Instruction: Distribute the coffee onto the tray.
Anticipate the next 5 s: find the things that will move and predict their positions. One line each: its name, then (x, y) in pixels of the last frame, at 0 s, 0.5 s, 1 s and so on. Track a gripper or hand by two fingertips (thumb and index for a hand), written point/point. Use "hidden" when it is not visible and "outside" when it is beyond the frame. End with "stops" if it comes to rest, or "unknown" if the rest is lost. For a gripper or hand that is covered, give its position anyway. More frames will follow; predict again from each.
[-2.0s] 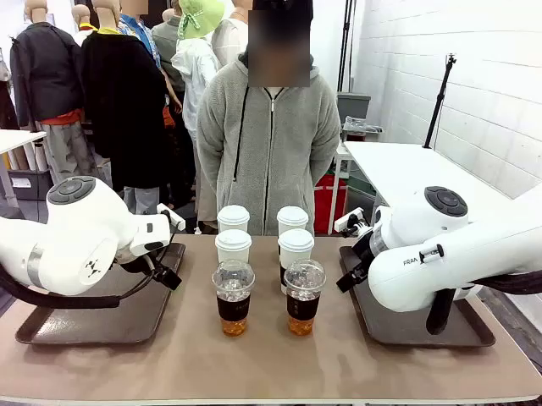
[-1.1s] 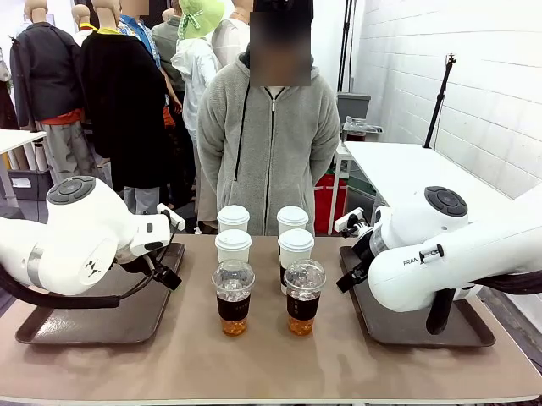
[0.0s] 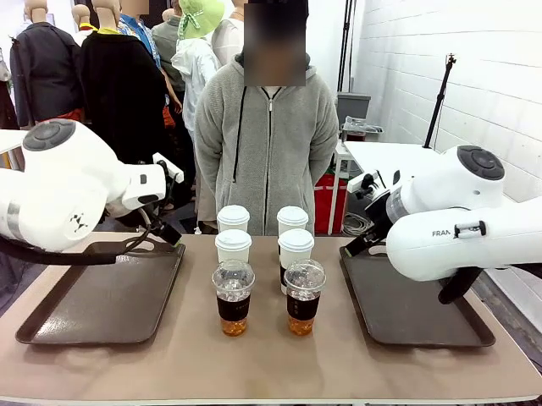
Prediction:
white lidded paper coffee cup: (291, 235) (291, 235) (291, 235) (291, 235) (291, 235) (291, 235) (291, 235) (286, 214) (282, 193) (270, 176) (232, 176)
hand on the left: outside outside outside outside outside outside outside outside outside (273, 147)/(266, 164) (238, 148)/(226, 165)
hand on the right: outside outside outside outside outside outside (300, 230)/(303, 244) (296, 207)/(294, 219) (291, 185)/(284, 194) (288, 169)/(278, 177) (290, 183)/(285, 193)
robot's left gripper: (183, 244)/(156, 226) (183, 227)/(160, 207) (167, 213)/(153, 192) (163, 211)/(150, 191) stops
robot's right gripper: (375, 235)/(349, 250) (369, 222)/(345, 236) (378, 207)/(361, 222) (380, 208)/(365, 223) (382, 207)/(366, 222) (382, 207)/(366, 222) (382, 207)/(366, 222) (382, 207)/(366, 222) (381, 205)/(368, 220) (381, 199)/(369, 212) (375, 206)/(368, 223)

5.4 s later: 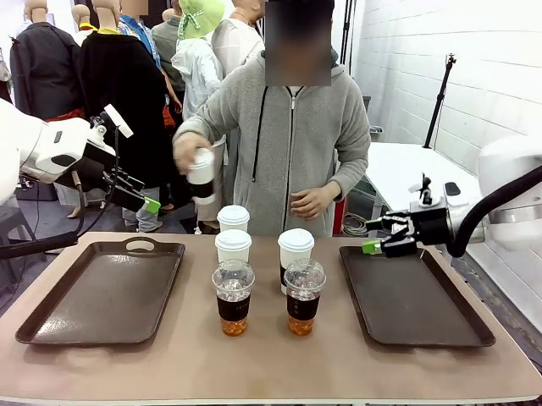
white lidded paper coffee cup: (202, 176) (147, 211) (92, 246) (77, 256) stops
hand on the left: (211, 148)/(194, 166) (158, 187)/(128, 195) (105, 226)/(63, 225) (96, 237)/(42, 232) (168, 225)/(146, 222) outside outside (221, 235)/(217, 239) (220, 235)/(215, 239) outside (207, 237)/(201, 241)
hand on the right: (292, 195)/(290, 205) (298, 198)/(298, 207) (304, 201)/(305, 209) (305, 205)/(307, 212) (333, 226)/(338, 233) (343, 234)/(347, 240) (343, 235)/(346, 242) (338, 236)/(342, 242) (331, 235)/(335, 242) (321, 234)/(325, 241) (313, 233)/(316, 240)
robot's right gripper: (366, 227)/(363, 246) (362, 248)/(360, 267) (364, 248)/(362, 266) (356, 267)/(359, 288) (349, 278)/(353, 301) (343, 280)/(348, 302) (343, 280)/(348, 302) (334, 283)/(340, 305) (321, 284)/(328, 306) (313, 284)/(322, 306) (306, 286)/(316, 308)

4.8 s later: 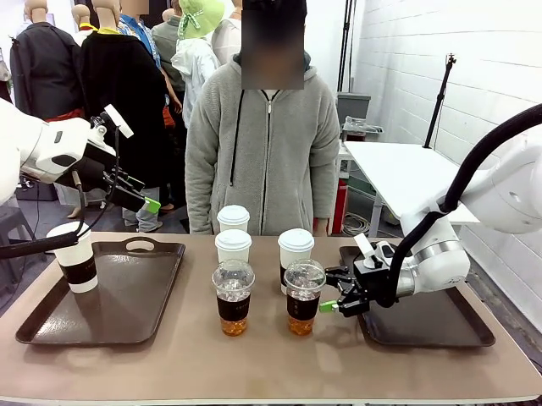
white lidded paper coffee cup: (234, 234) (234, 234) (234, 234) (235, 231) (227, 222) (192, 209) (136, 222) (95, 237) stops
clear plastic iced coffee cup: (303, 297) (303, 297) (303, 297) (303, 297) (323, 290) (373, 270) (386, 265) (389, 263) (387, 257) (384, 249) (380, 250)
hand on the left: outside (214, 213)/(202, 225) (237, 203)/(219, 214) (249, 203)/(232, 211) (238, 195)/(224, 204) (205, 183)/(183, 195) (151, 199)/(116, 204) (110, 217)/(64, 217) (174, 215)/(142, 217) (259, 213)/(251, 218) (253, 218)/(246, 224)
hand on the right: (315, 233)/(318, 240) (312, 232)/(315, 240) (312, 232)/(315, 240) (312, 232)/(315, 240) (313, 232)/(316, 240) (314, 233)/(318, 240) (315, 232)/(319, 240) (318, 232)/(321, 240) (327, 233)/(331, 241) (337, 234)/(340, 241) (335, 236)/(339, 243)
robot's right gripper: (310, 285)/(319, 307) (301, 289)/(311, 311) (293, 290)/(304, 311) (291, 295)/(299, 309) (302, 291)/(311, 305) (359, 268)/(370, 281) (378, 259)/(387, 271) (378, 262)/(387, 274) (378, 255)/(386, 266) (376, 247)/(381, 257) (372, 248)/(377, 257)

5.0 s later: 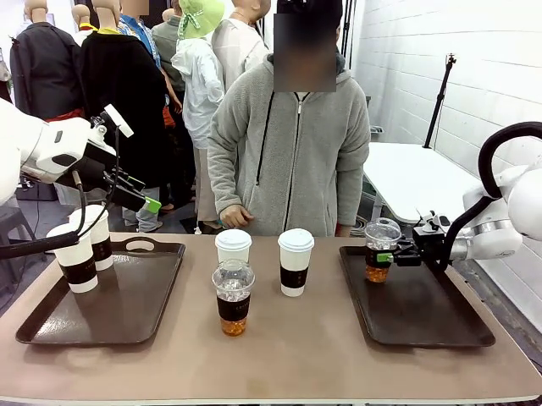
white lidded paper coffee cup: (295, 261) (295, 261) (295, 261) (295, 261) (294, 254) (284, 227) (271, 204) (271, 204) (244, 203) (176, 212) (106, 254)
hand on the left: (253, 218)/(246, 224) (238, 228)/(232, 233) (222, 237)/(217, 243) (221, 236)/(215, 242) (221, 230)/(214, 235) (236, 205)/(226, 217) (265, 176)/(253, 195) (277, 182)/(268, 196) (251, 178)/(241, 193) (189, 184)/(166, 195) (127, 231)/(75, 223)
hand on the right: (335, 236)/(339, 243) (331, 233)/(335, 239) (326, 230)/(330, 236) (302, 233)/(316, 258) (297, 244)/(305, 262) (291, 217)/(290, 230) (282, 191)/(275, 201) (284, 194)/(280, 202) (294, 208)/(301, 215) (315, 225)/(320, 230) (323, 232)/(328, 237)
robot's right gripper: (372, 248)/(377, 257) (370, 249)/(375, 259) (372, 248)/(379, 261) (382, 254)/(389, 267) (399, 264)/(405, 276) (402, 267)/(407, 280) (402, 267)/(407, 279) (399, 265)/(405, 278) (392, 272)/(400, 286) (377, 276)/(388, 294) (356, 275)/(365, 295)

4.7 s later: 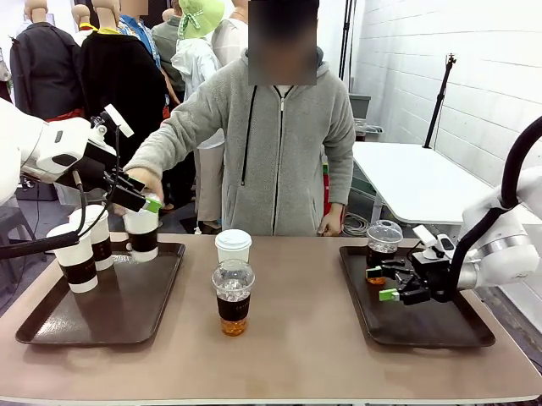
white lidded paper coffee cup: (142, 228) (82, 272) (65, 283) stops
hand on the left: (161, 200)/(127, 207) (104, 252)/(40, 233) (84, 263)/(27, 259) (170, 236)/(142, 237) (239, 214)/(234, 219) outside outside (229, 237)/(222, 242) (227, 226)/(220, 235) (238, 237)/(219, 248) (253, 255)/(219, 266)
hand on the right: (320, 231)/(326, 236) (324, 233)/(329, 238) (323, 229)/(328, 235) (327, 232)/(332, 238) (331, 234)/(335, 240) (334, 235)/(337, 241) (337, 236)/(340, 242) (334, 235)/(338, 241) (330, 233)/(334, 240) (328, 232)/(332, 239) (326, 231)/(329, 239)
robot's right gripper: (367, 276)/(379, 295) (351, 276)/(357, 296) (347, 279)/(353, 298) (348, 278)/(353, 298) (331, 270)/(334, 290) (314, 273)/(314, 295) (301, 277)/(304, 300) (302, 278)/(304, 301) (294, 280)/(297, 304) (279, 282)/(281, 306) (273, 286)/(275, 311)

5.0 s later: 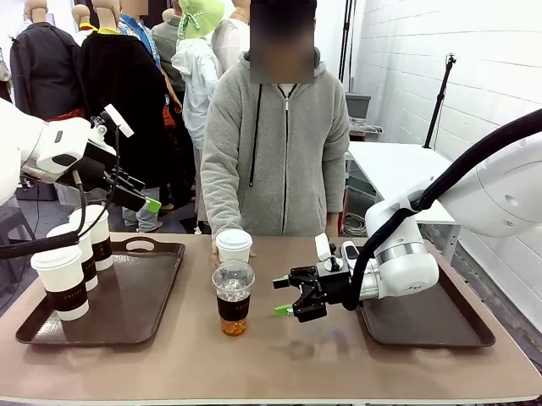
white lidded paper coffee cup: (234, 262) (244, 239) (226, 218) (173, 215) (139, 234) (136, 239) stops
clear plastic iced coffee cup: (234, 297) (234, 297) (234, 297) (234, 297) (234, 297) (234, 297) (234, 297) (234, 297) (234, 297) (246, 293) (262, 287)
hand on the left: (253, 255)/(219, 266) (256, 232)/(237, 244) (235, 212)/(219, 224) (186, 210)/(158, 219) (158, 228)/(122, 234) (168, 233)/(137, 239) (231, 224)/(221, 229) (240, 229)/(233, 234) (236, 231)/(229, 237) outside outside
robot's right gripper: (273, 286)/(275, 311) (270, 285)/(271, 309) (269, 284)/(270, 309) (269, 285)/(270, 309) (259, 287)/(260, 311) (251, 285)/(252, 309) (242, 287)/(244, 311) (234, 291)/(236, 314) (226, 292)/(229, 313) (225, 294)/(227, 311) (232, 286)/(237, 303)

